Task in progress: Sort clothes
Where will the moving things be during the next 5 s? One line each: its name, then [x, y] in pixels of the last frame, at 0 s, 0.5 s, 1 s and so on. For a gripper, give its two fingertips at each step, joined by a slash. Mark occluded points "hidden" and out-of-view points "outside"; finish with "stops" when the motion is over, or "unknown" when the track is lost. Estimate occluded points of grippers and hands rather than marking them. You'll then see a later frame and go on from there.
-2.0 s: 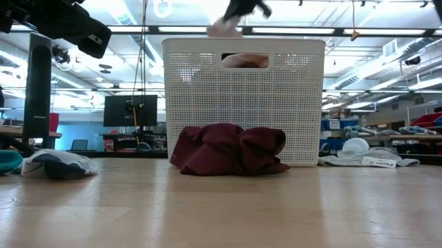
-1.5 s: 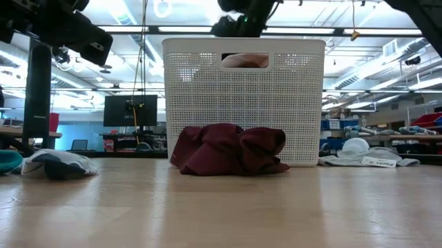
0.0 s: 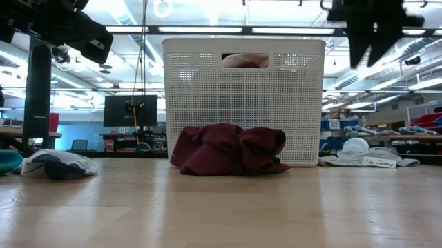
light grey garment with label: [368, 158] [368, 158] [368, 156] [361, 129] [343, 65] hidden hidden hidden hidden hidden hidden
robot's right gripper: [351, 66]/[367, 66] [358, 134]/[375, 134] [358, 166]/[367, 165] [357, 106]/[358, 106] [321, 16]/[321, 16] outside [234, 60]/[235, 60] [228, 108]/[229, 108] [233, 64]/[239, 67] [257, 16]/[265, 24] outside

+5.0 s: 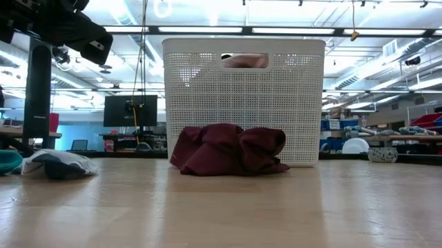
maroon garment: [229, 151] [229, 151] [227, 151] [214, 153] [191, 94] [166, 21] hidden hidden hidden hidden hidden
robot's left gripper: [101, 30]/[100, 30] [101, 30]/[100, 30] [101, 30]/[100, 30] [101, 30]/[100, 30] [101, 30]/[101, 30] [101, 30]/[101, 30] [101, 30]/[100, 30] [101, 30]/[101, 30] [101, 28]/[101, 28] [104, 19]/[104, 19] [115, 24]/[114, 24]
robot's right gripper: outside [319, 64]/[327, 76] [280, 134]/[288, 135] [224, 164]/[234, 159] [192, 104]/[193, 104] outside outside [228, 56]/[228, 57] [218, 102]/[219, 102] [230, 65]/[235, 69] [250, 37]/[256, 46]

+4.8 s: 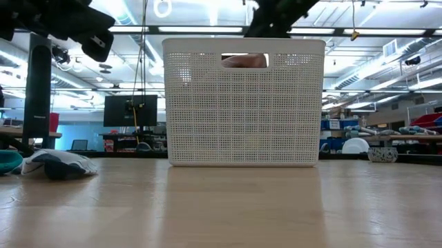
teal sock: [7, 162] [7, 162] [7, 162] [7, 162] [7, 162] [7, 162] [7, 162] hidden [14, 50] [28, 21] [110, 1]
robot's left gripper: [110, 20]/[110, 20] [110, 15]/[110, 15] [95, 5]/[95, 5] outside outside [39, 79]/[31, 69] outside outside outside outside outside
robot's right gripper: [239, 47]/[246, 54] [274, 28]/[280, 37] outside/[323, 7] [376, 7]/[375, 26] [396, 20]/[391, 47] [394, 107]/[391, 120] [394, 108]/[392, 125] [392, 99]/[388, 117] [384, 99]/[380, 116] [364, 104]/[363, 117] [359, 101]/[358, 113]

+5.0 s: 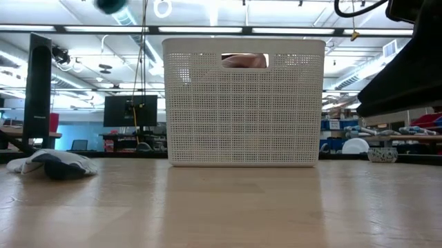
teal sock: [110, 1] [209, 7] hidden hidden hidden [233, 59] stops
white and navy sock: [55, 165] [55, 165] [55, 165] [55, 165] [55, 165] [55, 165] [55, 165] [55, 165] [54, 165] [65, 158] [100, 124]
robot's left gripper: outside outside [226, 50]/[227, 49] [230, 94]/[236, 90] [209, 39]/[214, 33] [175, 22]/[178, 16] [129, 34]/[131, 27] [103, 94]/[105, 89] [89, 143]/[90, 139] [80, 173]/[80, 173] [114, 90]/[114, 90]
robot's right gripper: [359, 101]/[358, 113] [357, 100]/[355, 111] [356, 102]/[355, 112] [356, 103]/[355, 112] [357, 103]/[355, 112] [359, 104]/[357, 114] [372, 102]/[368, 113] [372, 101]/[368, 113] [369, 101]/[366, 112] stops

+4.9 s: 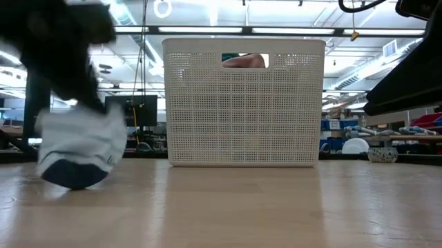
white and navy sock: [81, 145] [176, 43] hidden hidden hidden hidden hidden hidden hidden hidden hidden
robot's left gripper: [105, 116]/[105, 116] outside outside [244, 63]/[244, 63] [259, 107]/[260, 106] [254, 75]/[258, 70] [233, 20]/[235, 12] outside [8, 10]/outside outside outside
robot's right gripper: [367, 101]/[364, 111] [362, 101]/[361, 112] [361, 102]/[360, 112] [360, 106]/[359, 115] [360, 107]/[359, 115] [361, 107]/[359, 115] [362, 108]/[361, 116] [367, 109]/[365, 118] [367, 108]/[365, 117] [367, 109]/[365, 118] [362, 108]/[361, 117]

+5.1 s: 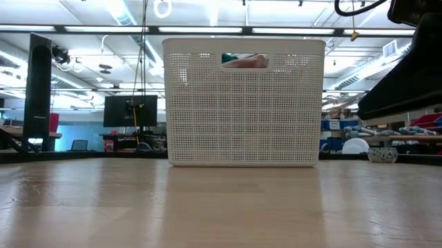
peach garment with white tag: hidden [166, 8] [219, 5] hidden hidden hidden hidden hidden hidden hidden hidden
robot's left gripper: outside outside outside [226, 6]/[226, 6] [251, 91]/[252, 90] [254, 96]/[258, 93] [238, 35]/[241, 30] outside outside outside [102, 46]/[90, 37]
robot's right gripper: [361, 108]/[360, 117] [354, 110]/[354, 117] [351, 110]/[351, 117] [349, 111]/[350, 117] [348, 111]/[349, 118] [349, 112]/[350, 118] [349, 112]/[350, 118] [380, 135]/[372, 139] [404, 133]/[387, 138] [431, 50]/[408, 69] [413, 15]/[391, 37]

